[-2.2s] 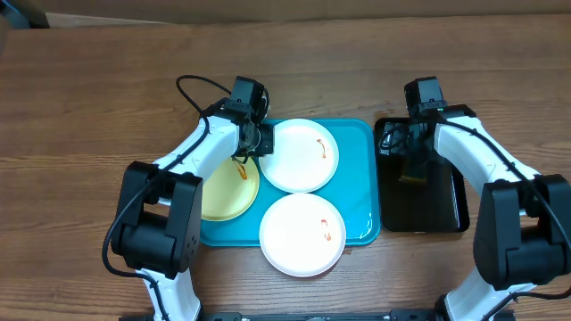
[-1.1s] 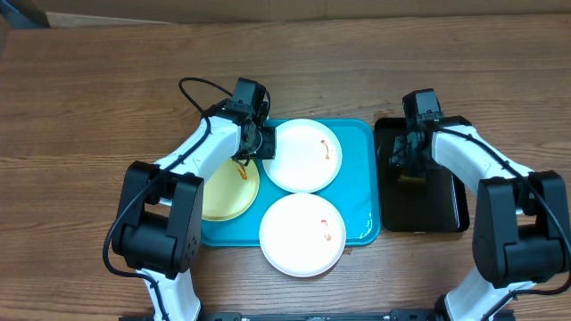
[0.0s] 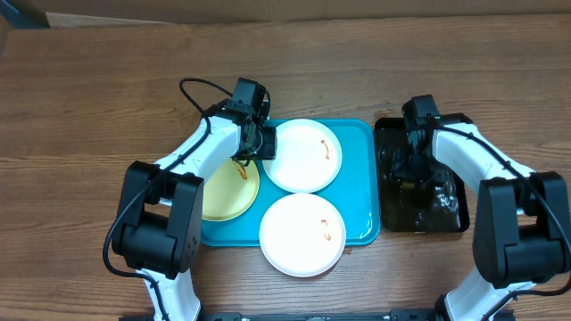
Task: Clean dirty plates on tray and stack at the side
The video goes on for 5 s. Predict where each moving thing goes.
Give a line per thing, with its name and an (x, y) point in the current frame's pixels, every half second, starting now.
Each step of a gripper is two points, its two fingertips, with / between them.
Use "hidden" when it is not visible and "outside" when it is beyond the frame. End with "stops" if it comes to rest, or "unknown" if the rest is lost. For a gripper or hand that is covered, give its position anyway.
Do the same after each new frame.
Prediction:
robot's right gripper: (404, 174)/(430, 178) (413, 178)/(418, 178) (403, 157)/(436, 161) (413, 165)/(422, 166) (411, 153)/(426, 155) (408, 161)/(431, 164) (410, 162)/(425, 164) stops

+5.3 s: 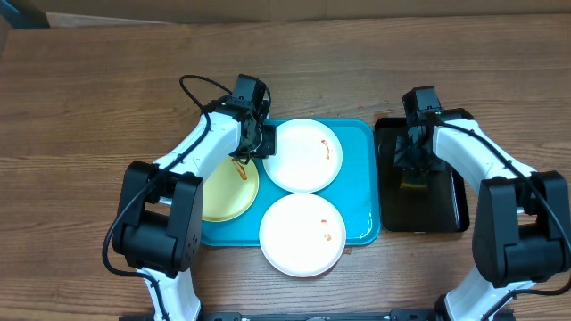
green and yellow sponge: (414, 170) (414, 169) (415, 161) (415, 160) (417, 160) (407, 148) (343, 140) (332, 150) (332, 153) (332, 146) (339, 134)
robot's right gripper: (409, 161)/(425, 164) (415, 162)/(418, 163) (419, 151)/(419, 151) (417, 151)/(417, 151) (420, 150)/(420, 150) (406, 136)/(406, 136) (344, 123)/(344, 123) (340, 139)/(340, 139) (340, 142)/(340, 142) (325, 146)/(325, 146) (311, 138)/(311, 138)

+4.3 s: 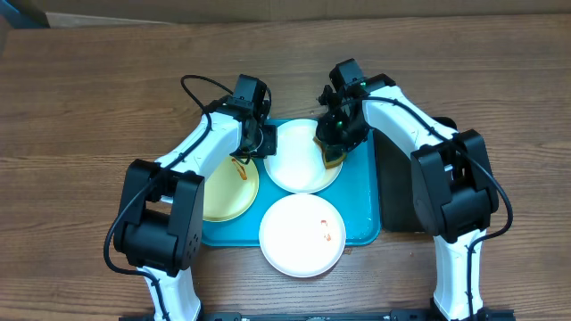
white plate: (304, 156) (303, 156) (302, 156) (302, 156) (302, 156) (302, 156) (311, 143) (324, 122) (338, 101) (387, 118) (424, 130)
green and yellow sponge: (329, 150) (337, 138) (364, 131) (404, 155) (412, 164) (411, 162) (410, 162) (410, 162) (410, 162) (410, 162) hidden
robot's left gripper: (264, 149)/(264, 149) (263, 149)/(264, 149) (262, 149)/(265, 149) (260, 149)/(267, 148) (257, 149)/(270, 148) (260, 148)/(268, 148) (262, 150)/(266, 150) (270, 138)/(270, 138) (291, 89)/(291, 89) (354, 102)/(354, 102) (384, 105)/(384, 105)
robot's right gripper: (334, 143)/(335, 143) (308, 151)/(308, 151) (371, 122)/(371, 122) (417, 149)/(417, 149) (405, 148)/(431, 154) (447, 127)/(485, 145) (450, 121)/(487, 140) (451, 114)/(488, 133) (451, 111)/(488, 130) (475, 99)/(508, 124) (517, 109)/(545, 140)

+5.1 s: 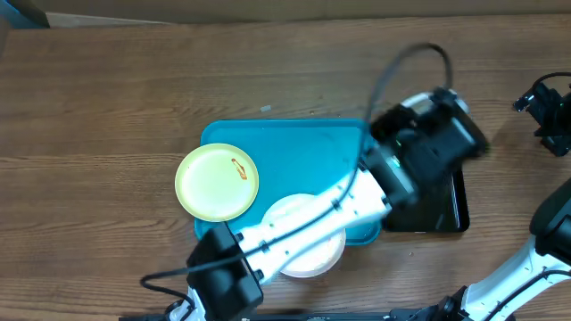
white plate: (430, 132) (436, 142) (425, 157) (298, 89) (147, 96) (119, 123) (133, 136) stops
robot's left gripper: (395, 111)/(395, 111) (419, 123)/(419, 123) (393, 130)/(393, 130) (265, 84)/(265, 84) (92, 115)/(93, 115) (86, 151)/(86, 151) (100, 166)/(124, 138) (135, 160)/(171, 133) (236, 200)/(255, 199) (253, 227)/(272, 227) (255, 228)/(263, 228)

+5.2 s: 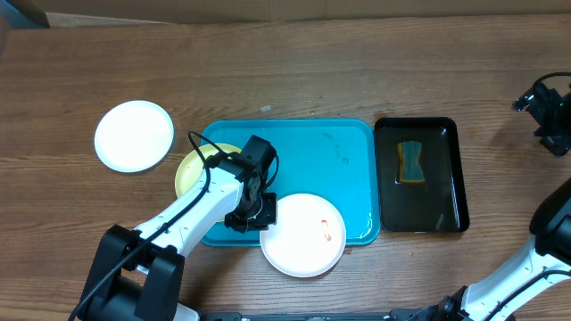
pinkish white plate: (302, 235) (307, 223) (317, 193) (319, 185) stops
robot's left gripper: (259, 226)/(264, 225) (261, 234)/(265, 234) (278, 190)/(278, 190) (273, 184)/(281, 182) (275, 177)/(281, 176) (276, 179)/(280, 179) stops
robot's right gripper: (516, 108)/(544, 140) (516, 108)/(544, 140) (516, 108)/(544, 139) (516, 108)/(544, 139) (516, 108)/(544, 139) (519, 105)/(546, 136) (496, 104)/(513, 124) (423, 108)/(454, 119) (394, 133)/(436, 139) (393, 144)/(430, 149) (394, 157)/(426, 161)

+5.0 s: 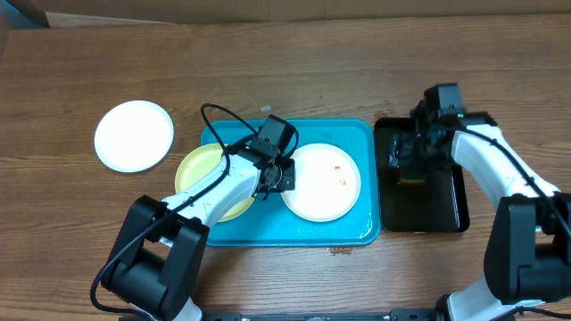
green and yellow sponge: (410, 162) (409, 165) (410, 166) (411, 167) (413, 167) (414, 167) (414, 166) (417, 160) (414, 155) (403, 154) (400, 150)
robot's left gripper: (279, 179)/(279, 179) (279, 179)/(279, 179) (279, 179)/(279, 179) (279, 179)/(279, 179) (279, 179)/(279, 179) (279, 179)/(279, 179) (278, 179)/(280, 179) (279, 179)/(279, 179) (279, 179)/(280, 179) (280, 177)/(280, 177) (264, 174)/(271, 172)
robot's right gripper: (394, 157)/(426, 161) (403, 168)/(422, 171) (410, 174)/(417, 175) (403, 164)/(429, 167) (402, 154)/(430, 158) (414, 147)/(420, 147) (409, 164)/(426, 165) (424, 148)/(424, 148) (420, 148)/(420, 148) (411, 153)/(411, 153) (403, 142)/(403, 142)

